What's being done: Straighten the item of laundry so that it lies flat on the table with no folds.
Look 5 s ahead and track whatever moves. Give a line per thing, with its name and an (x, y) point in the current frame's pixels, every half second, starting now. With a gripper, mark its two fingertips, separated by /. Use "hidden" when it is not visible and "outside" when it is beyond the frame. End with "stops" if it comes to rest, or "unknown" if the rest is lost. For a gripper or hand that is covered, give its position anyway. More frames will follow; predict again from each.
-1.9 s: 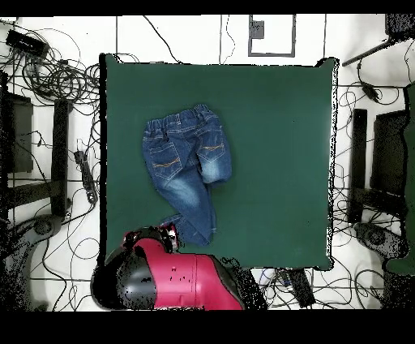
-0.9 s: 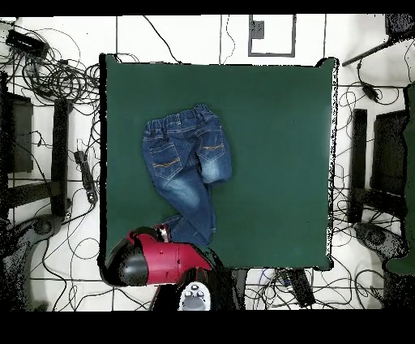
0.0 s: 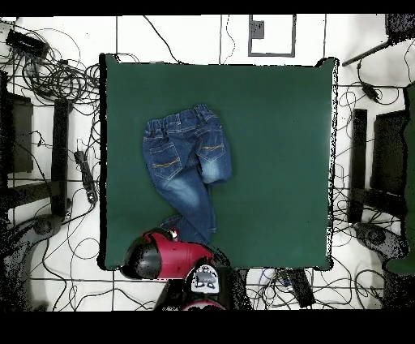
blue denim jeans: (187, 169) (187, 169) (187, 169) (187, 169) (187, 169) (187, 169) (187, 169) (187, 169) (186, 170) (184, 172) (180, 175)
gripper: (161, 232)/(173, 231) (172, 228)/(185, 227) (175, 226)/(187, 225) (174, 227)/(187, 226) (174, 226)/(186, 225) (170, 230)/(182, 229) (169, 229)/(180, 228) (174, 230)/(174, 230) (171, 229)/(171, 229) (161, 235)/(161, 235) (146, 239)/(146, 239)

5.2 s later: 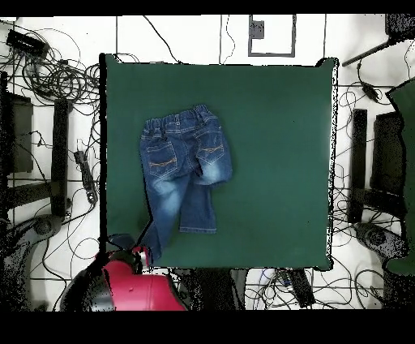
blue denim jeans: (178, 176) (176, 179) (179, 178) (183, 178) (189, 179) (200, 179) (209, 178) (209, 175) stops
gripper: (133, 252)/(133, 252) (139, 255)/(139, 255) (155, 250)/(155, 250) (169, 255)/(169, 255) (202, 244)/(202, 244) (245, 227)/(245, 227) (271, 213)/(271, 213) (265, 188)/(265, 188) (249, 175)/(249, 175) (239, 178)/(239, 178) (238, 181)/(238, 181)

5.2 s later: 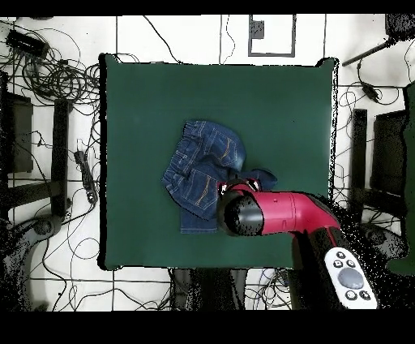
gripper: (238, 181)/(238, 181) (242, 178)/(242, 178) (234, 178)/(234, 178) (228, 182)/(228, 182) (226, 187)/(226, 187) (219, 190)/(219, 190) (204, 187)/(204, 187) (196, 193)/(196, 193) (194, 187)/(194, 187) (187, 189)/(188, 189) (173, 189)/(191, 187)

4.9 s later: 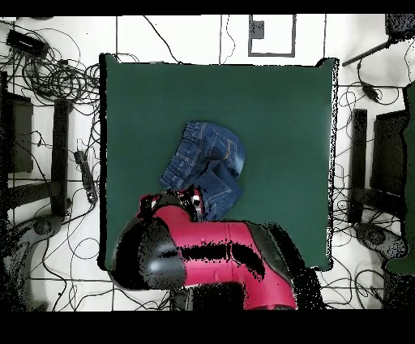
gripper: (173, 189)/(190, 187) (174, 189)/(191, 187) (163, 191)/(179, 189) (155, 193)/(169, 190) (157, 206)/(170, 203) (162, 207)/(174, 206) (167, 193)/(180, 192) (175, 172)/(188, 173) (183, 159)/(195, 163) (179, 162)/(191, 167) (176, 161)/(187, 166)

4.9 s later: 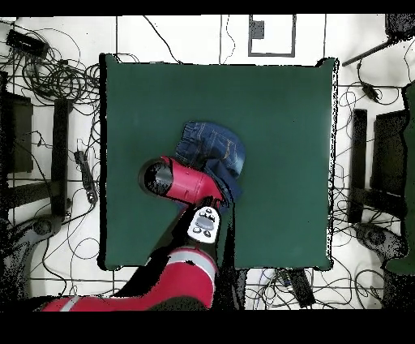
blue denim jeans: (204, 175) (204, 174) (204, 173) (204, 173) (203, 173) (193, 171) (176, 171) (155, 174) (137, 186) (100, 208) (75, 214)
gripper: (176, 161)/(187, 166) (177, 156)/(188, 162) (178, 157)/(185, 160) (182, 158)/(182, 158) (179, 157)/(179, 157) (157, 154)/(157, 154) (125, 158)/(125, 158) (108, 173)/(108, 173) (80, 201)/(80, 201) (21, 232)/(21, 232) outside

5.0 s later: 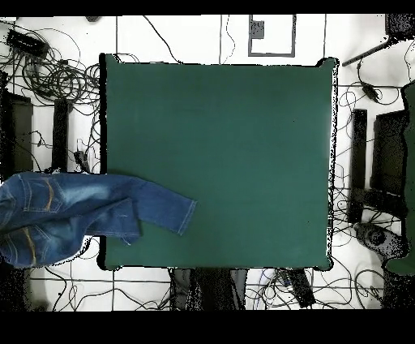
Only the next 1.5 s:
blue denim jeans: (75, 214) (68, 208) (88, 201) (118, 192)
gripper: outside outside (54, 209)/(54, 209) (144, 195)/(144, 195)

